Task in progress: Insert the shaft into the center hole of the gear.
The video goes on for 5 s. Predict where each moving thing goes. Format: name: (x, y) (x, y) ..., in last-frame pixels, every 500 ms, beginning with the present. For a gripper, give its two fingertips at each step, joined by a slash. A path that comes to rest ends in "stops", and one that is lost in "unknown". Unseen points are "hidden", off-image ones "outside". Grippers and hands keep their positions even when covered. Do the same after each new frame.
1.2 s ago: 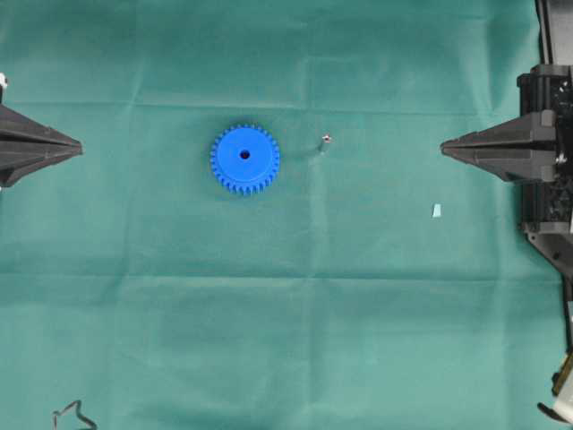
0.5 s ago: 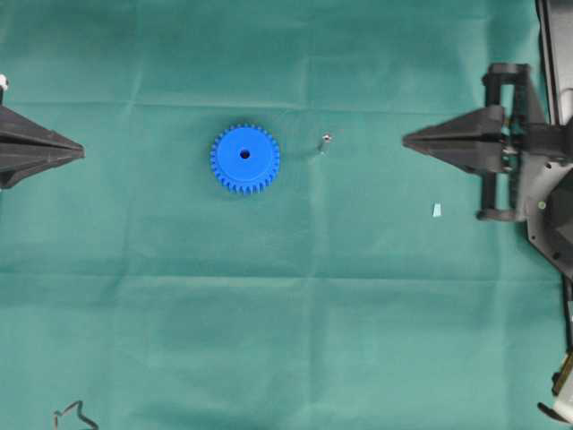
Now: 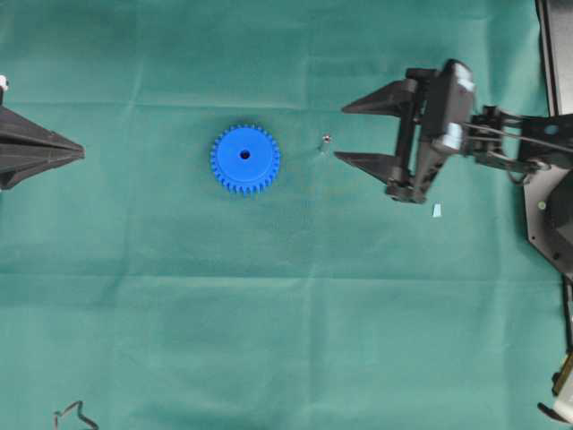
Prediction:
small metal shaft: (326, 142) (326, 142) (326, 142) (327, 138) (328, 131) (284, 133) (255, 136) (246, 140) (245, 142) (245, 146) (245, 150)
robot's right gripper: (335, 155)/(346, 107) (316, 156)/(331, 114) (319, 146)/(327, 125) (321, 143)/(324, 134) (325, 131)/(328, 121) (297, 134)/(299, 124) (244, 136)/(246, 125) (241, 143)/(244, 134) (237, 139)/(240, 129) (237, 148)/(240, 138) (237, 152)/(239, 143)

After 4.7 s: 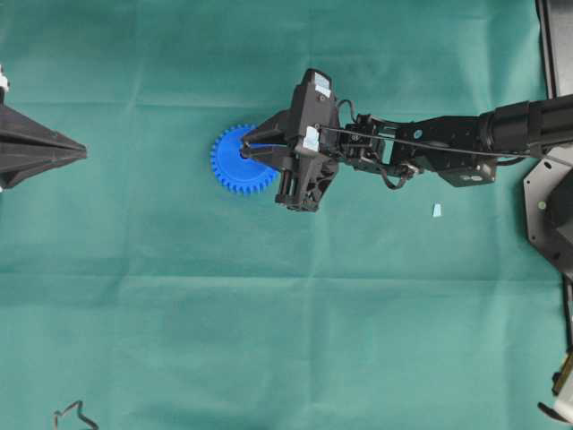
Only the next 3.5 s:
robot's right gripper: (237, 148)/(240, 138) (237, 153)/(239, 144) (237, 154)/(240, 145) (229, 162)/(242, 119) (270, 140)/(282, 90) (358, 139)/(367, 86) (384, 142)/(392, 88) (384, 141)/(392, 88)

